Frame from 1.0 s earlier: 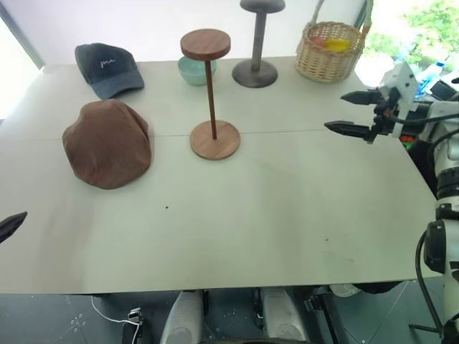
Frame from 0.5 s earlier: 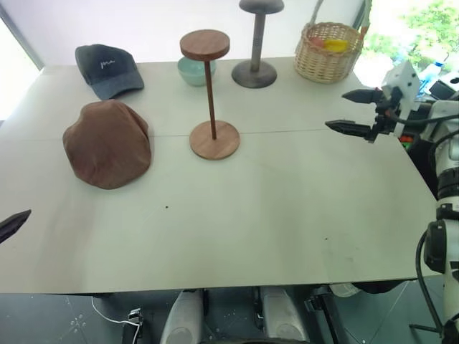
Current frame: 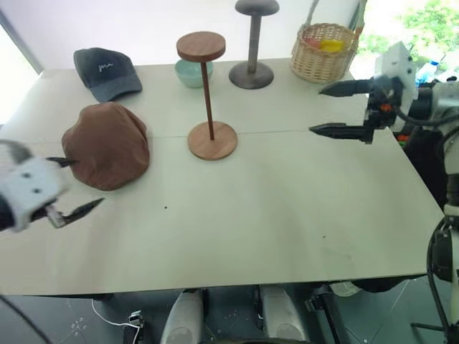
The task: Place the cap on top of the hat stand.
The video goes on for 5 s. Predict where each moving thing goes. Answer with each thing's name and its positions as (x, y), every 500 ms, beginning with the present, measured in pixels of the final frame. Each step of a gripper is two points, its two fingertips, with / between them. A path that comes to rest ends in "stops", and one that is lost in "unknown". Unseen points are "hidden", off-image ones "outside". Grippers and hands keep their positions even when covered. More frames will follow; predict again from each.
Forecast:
brown flat cap: (108, 145) (109, 143) (111, 141) (110, 131) (103, 92) (97, 53) (114, 6) (174, 32) (217, 57) (214, 64) (212, 67)
left gripper: (77, 162)/(105, 199) (100, 160)/(114, 189) (108, 154)/(116, 174) (107, 137)/(110, 146) (92, 96)/(95, 104) (78, 55)/(81, 62) (70, 4)/(74, 5) (142, 27)/(144, 31) (199, 54)/(200, 62) (187, 74)/(189, 80) (171, 64)/(174, 73)
right gripper: (318, 92)/(308, 129) (310, 100)/(301, 139) (313, 104)/(301, 143) (316, 102)/(304, 142) (327, 88)/(312, 128) (338, 73)/(321, 114) (355, 52)/(335, 93) (361, 45)/(340, 85) (365, 40)/(343, 78) (359, 44)/(337, 81) (353, 48)/(331, 83)

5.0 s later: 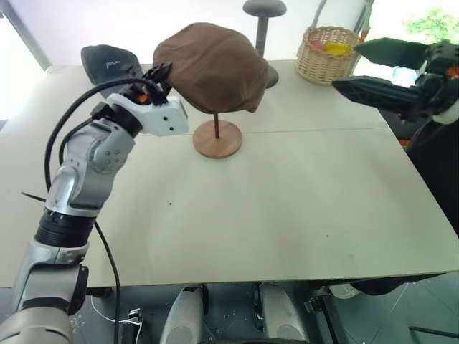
brown flat cap: (212, 67) (204, 68) (203, 68) (203, 68) (203, 68) (202, 66) (202, 64) (195, 63) (189, 61) (189, 68) (189, 70)
left gripper: (171, 64)/(174, 73) (158, 53)/(174, 88) (111, 77)/(138, 114) (84, 100)/(96, 129) (90, 99)/(96, 128) (91, 90)/(97, 119) (91, 86)/(99, 115) (86, 78)/(95, 106) (77, 67)/(87, 95) (68, 59)/(82, 87) (73, 75)/(86, 101)
right gripper: (353, 48)/(331, 83) (352, 48)/(330, 83) (329, 68)/(306, 104) (257, 80)/(235, 125) (218, 87)/(203, 130) (203, 87)/(196, 115) (192, 82)/(194, 90) (197, 68)/(199, 76) (199, 58)/(202, 67) (201, 60)/(198, 102) (268, 63)/(262, 95)

